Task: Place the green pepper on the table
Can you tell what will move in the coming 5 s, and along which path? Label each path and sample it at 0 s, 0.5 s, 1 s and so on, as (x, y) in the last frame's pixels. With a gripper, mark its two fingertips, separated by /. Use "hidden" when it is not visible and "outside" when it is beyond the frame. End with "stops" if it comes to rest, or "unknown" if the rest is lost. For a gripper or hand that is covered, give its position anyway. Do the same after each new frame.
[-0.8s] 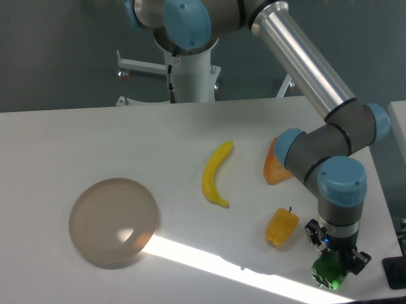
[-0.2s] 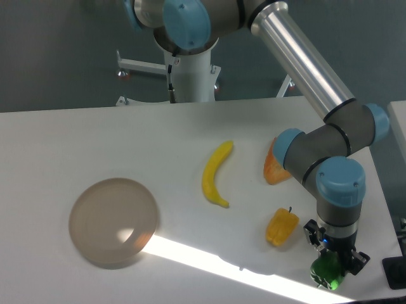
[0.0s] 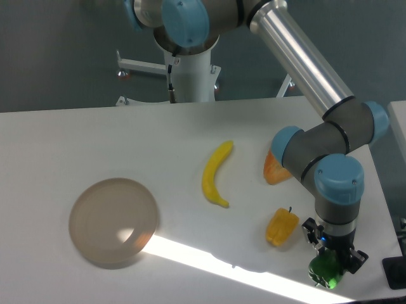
green pepper: (326, 270) (324, 246) (327, 226) (329, 207) (330, 197) stops
gripper: (337, 268)/(325, 259) (334, 244)/(322, 234) (346, 208)/(336, 198) (344, 195)/(335, 186) (339, 196)/(329, 188) (336, 197)/(326, 189) (334, 198)/(324, 189) (335, 199)/(323, 188) (346, 203)/(319, 181) (349, 199)/(319, 178) (335, 207)/(305, 184)

